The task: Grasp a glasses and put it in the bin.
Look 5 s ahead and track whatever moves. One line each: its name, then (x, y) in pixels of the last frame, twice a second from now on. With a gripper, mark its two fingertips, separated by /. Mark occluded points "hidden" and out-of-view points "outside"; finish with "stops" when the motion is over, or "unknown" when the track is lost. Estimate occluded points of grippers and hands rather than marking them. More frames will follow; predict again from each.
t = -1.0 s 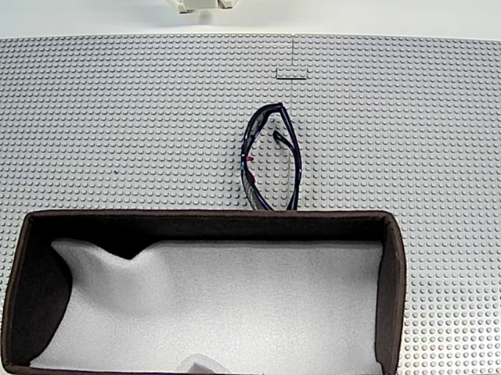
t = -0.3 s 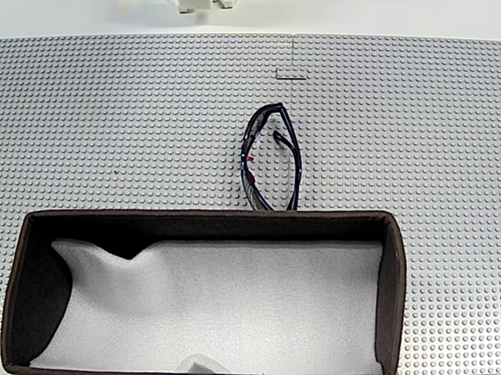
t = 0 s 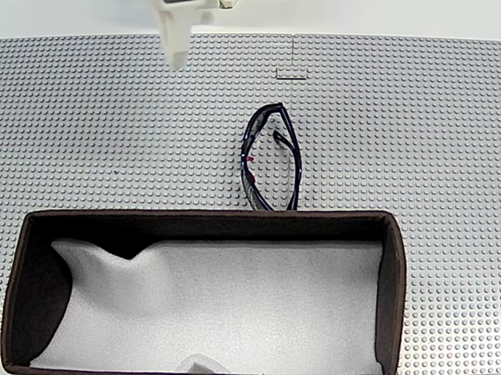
dark sunglasses with pink accents: (271, 162) (271, 162) (271, 162) (269, 156) (275, 160) (319, 141) (330, 136) (330, 136) (323, 132) (317, 116) (274, 138)
white robot gripper: (171, 64)/(178, 69) (250, 68)/(258, 71) (250, 94)/(271, 103) (245, 107)/(256, 111) (245, 107)/(257, 113) (227, 88)/(235, 92) (240, 107)/(281, 122) (270, 88)/(319, 100) (282, 95)/(294, 100) (270, 81)/(282, 87) (237, 107)/(247, 113)

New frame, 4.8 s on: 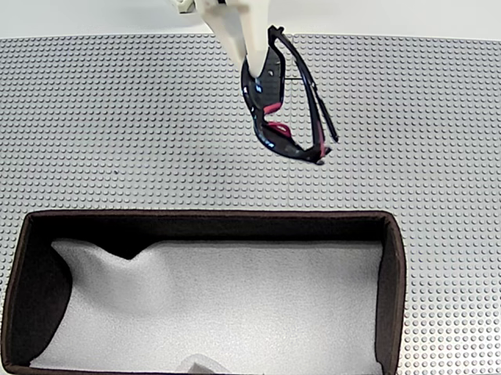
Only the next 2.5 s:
dark sunglasses with pink accents: (287, 101) (255, 194) (229, 250) (265, 293) (277, 304) (278, 305)
white robot gripper: (244, 73)/(255, 77) (225, 157)/(236, 166) (215, 202)/(224, 211) (216, 205)/(229, 215) outside outside

